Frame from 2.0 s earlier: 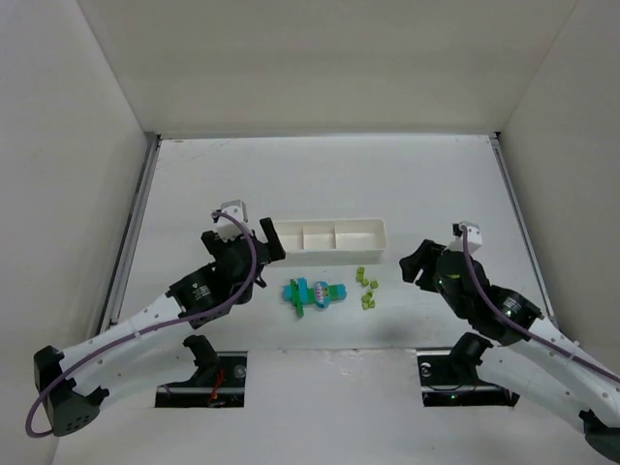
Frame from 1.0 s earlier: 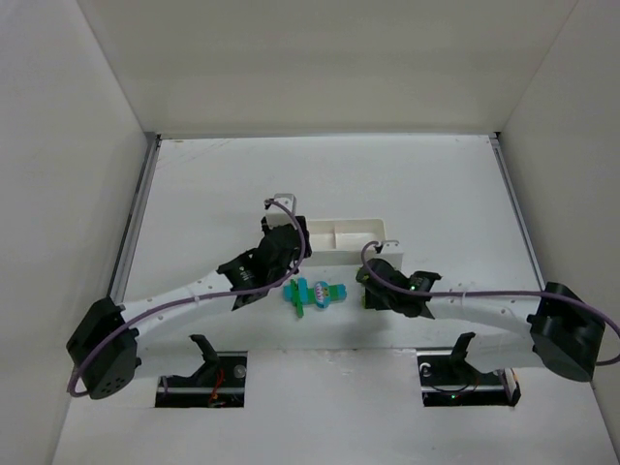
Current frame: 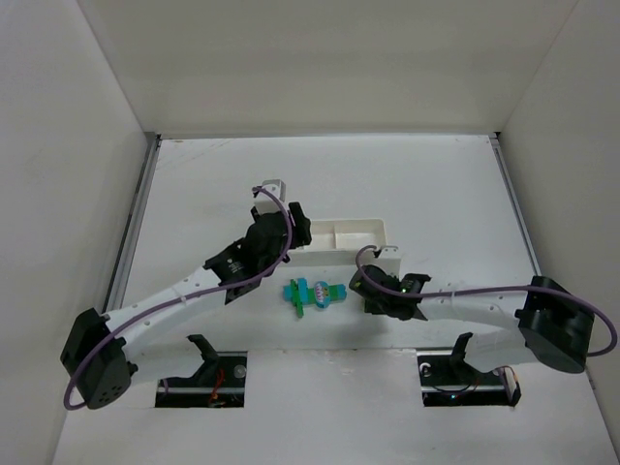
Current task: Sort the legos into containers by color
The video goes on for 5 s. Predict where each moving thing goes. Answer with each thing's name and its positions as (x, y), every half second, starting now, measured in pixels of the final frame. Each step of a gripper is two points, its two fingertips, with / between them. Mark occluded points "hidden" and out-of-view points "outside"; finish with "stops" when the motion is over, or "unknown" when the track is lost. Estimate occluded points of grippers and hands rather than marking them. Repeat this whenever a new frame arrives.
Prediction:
robot's left gripper: (287, 221)/(308, 220) (285, 219)/(305, 218) (236, 230)/(252, 222) (244, 246)/(257, 240) (259, 251)/(272, 247) (339, 253)/(350, 255) (358, 262)/(369, 265) (358, 269)/(368, 272) (360, 263)/(366, 265) (299, 221)/(305, 220) (275, 227)/(291, 224)
robot's right gripper: (370, 302)/(378, 302) (374, 300)/(378, 300) (316, 232)/(321, 232) (281, 229)/(286, 228) (291, 220)/(299, 219) (385, 242)/(388, 243) (413, 258)/(420, 262) (409, 258)/(416, 262) (405, 259)/(412, 263) (385, 273)/(392, 275) (367, 279)/(378, 279)

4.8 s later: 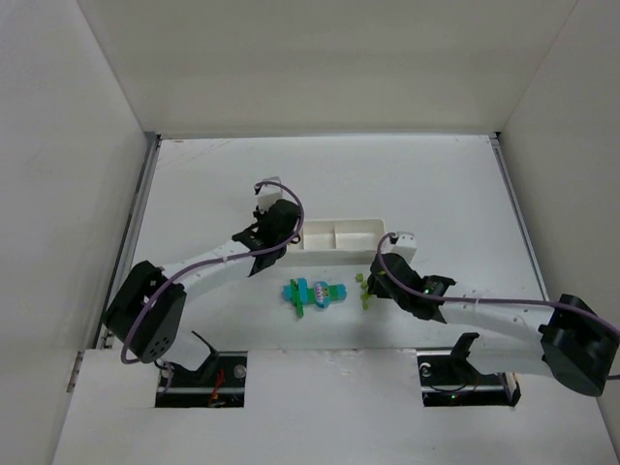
small lime lego: (359, 277) hidden hidden hidden hidden hidden (279, 244) stops
small lime lego: hidden hidden hidden (374, 284) (374, 284) hidden hidden hidden hidden (284, 240) (284, 240)
robot's left gripper: (278, 224)/(286, 223) (274, 226)/(292, 223) (251, 233)/(268, 228) (215, 246)/(230, 234) (217, 245)/(230, 234) (227, 245)/(240, 235) (228, 241)/(240, 231) (229, 241)/(241, 232) (229, 240)/(242, 231) (229, 241)/(242, 231) (234, 245)/(247, 236)
robot's right gripper: (369, 279)/(379, 280) (358, 272)/(369, 271) (357, 274)/(362, 274) (324, 241)/(329, 241) (282, 234)/(297, 232) (361, 265)/(374, 266) (374, 282)/(383, 283) (374, 277)/(378, 278) (305, 230)/(310, 230) (294, 234)/(307, 233) (363, 283)/(378, 282)

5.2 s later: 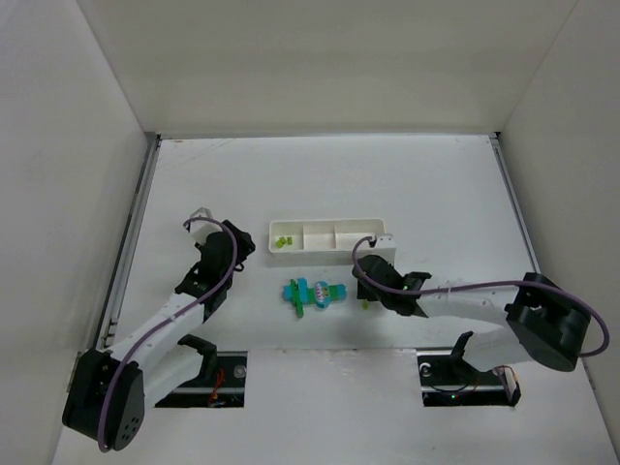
robot's right gripper: (360, 285)/(374, 284) (361, 280)/(367, 280) (303, 233)/(308, 232) (300, 233)/(310, 232) (371, 278)/(388, 279) (364, 286)/(378, 287) (364, 288)/(375, 289) (366, 289)/(374, 290) (369, 291)/(374, 291) (312, 246)/(317, 246) (281, 232)/(294, 232)

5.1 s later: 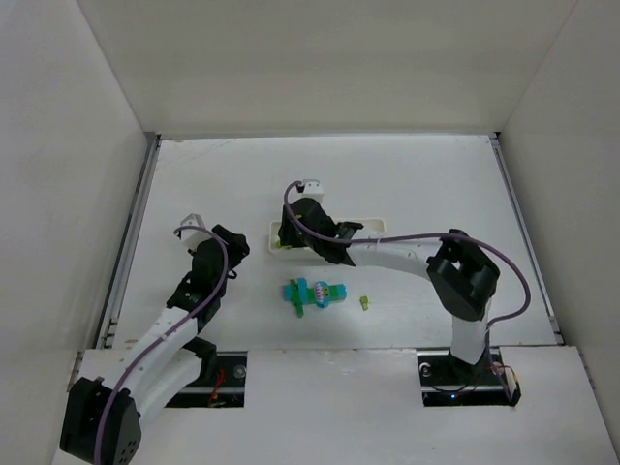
small lime lego: (363, 300) (363, 300) hidden hidden hidden (288, 236) (288, 236) (288, 236) (288, 236) (288, 236) hidden
robot's left gripper: (228, 245)/(241, 236) (230, 248)/(243, 239) (231, 242)/(244, 232) (230, 241)/(244, 232) (225, 241)/(238, 231) (232, 246)/(244, 239) (350, 272)/(361, 276) (361, 305)/(372, 309) (363, 305)/(373, 309) (367, 303)/(372, 305) (367, 296)/(371, 298)
robot's right gripper: (282, 231)/(294, 230) (351, 277)/(358, 277) (357, 301)/(371, 299) (360, 289)/(365, 288) (290, 234)/(295, 233) (292, 225)/(302, 223) (406, 233)/(407, 234) (421, 235)/(423, 237) (418, 235)/(420, 237) stops

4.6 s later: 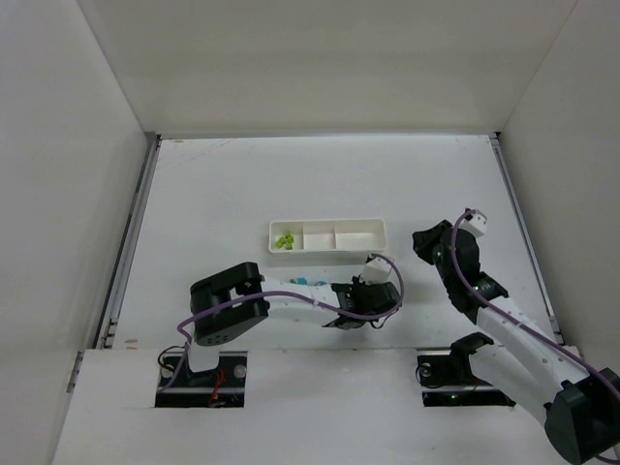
robot's left gripper: (367, 304)/(371, 306) (360, 271)/(365, 273) (286, 225)/(291, 225) (282, 225)/(293, 224) (276, 231)/(289, 230) (283, 268)/(298, 268) (274, 286)/(295, 285) (287, 308)/(303, 308) (294, 310)/(304, 311) (288, 307)/(293, 307) (289, 305)/(295, 306)
robot's right gripper: (415, 233)/(418, 235) (416, 233)/(418, 234) (402, 241)/(405, 243) (386, 251)/(391, 253) (347, 273)/(367, 271) (338, 277)/(358, 275) (324, 287)/(348, 282) (326, 289)/(350, 284) (328, 288)/(351, 284) (330, 288)/(353, 282) (325, 307)/(348, 290)

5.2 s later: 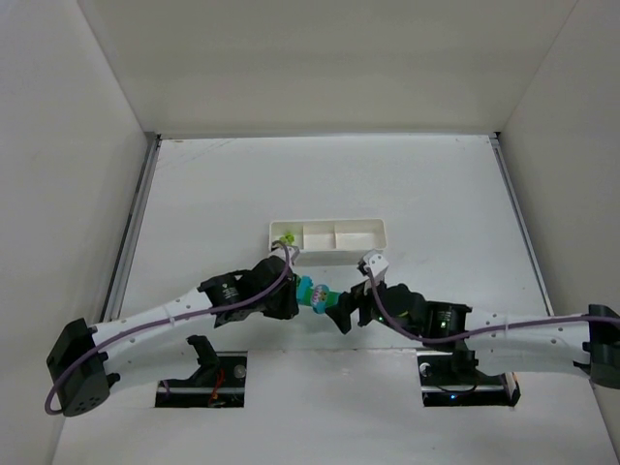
teal and green lego assembly: (315, 295) (316, 284) (319, 280) (323, 277) (324, 276) (332, 273) (340, 267) (342, 262) (343, 258) (335, 244) (326, 238)
robot's left gripper: (292, 309)/(297, 310) (295, 298)/(301, 300) (298, 291)/(303, 292) (307, 293)/(313, 295) (307, 291)/(313, 293) (303, 288)/(322, 293) (291, 265)/(313, 264) (304, 249)/(314, 243) (311, 248)/(319, 243) (296, 268)/(305, 262) (322, 277)/(335, 273)
robot's right gripper: (326, 307)/(350, 288) (331, 277)/(352, 275) (329, 279)/(347, 281) (323, 275)/(339, 278) (326, 276)/(338, 279) (335, 274)/(340, 275) (345, 264)/(350, 267) (347, 259)/(349, 262) (348, 254)/(349, 258) (342, 241)/(344, 246) (331, 240)/(333, 244)

